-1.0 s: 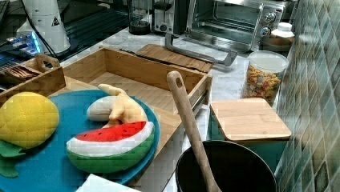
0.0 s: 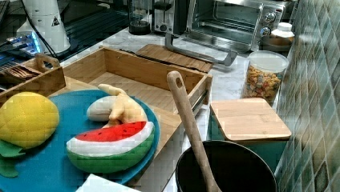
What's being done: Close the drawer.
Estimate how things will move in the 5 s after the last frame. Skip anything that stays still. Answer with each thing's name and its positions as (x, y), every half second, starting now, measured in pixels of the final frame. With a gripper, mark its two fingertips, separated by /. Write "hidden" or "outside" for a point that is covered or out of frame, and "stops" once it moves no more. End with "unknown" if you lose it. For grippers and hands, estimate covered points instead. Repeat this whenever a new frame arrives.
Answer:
wooden drawer: (138, 85) (138, 85) (138, 85) (138, 85) (138, 85) (138, 85) (137, 86) (136, 87) (127, 93) (112, 104) hidden
black robot gripper: outside outside outside (184, 38)/(187, 38) (178, 50)/(181, 50) (174, 57)/(177, 58) (171, 61)/(174, 62) (168, 65)/(171, 66) (159, 73)/(162, 74) (142, 87)/(146, 88) (128, 94)/(132, 95)

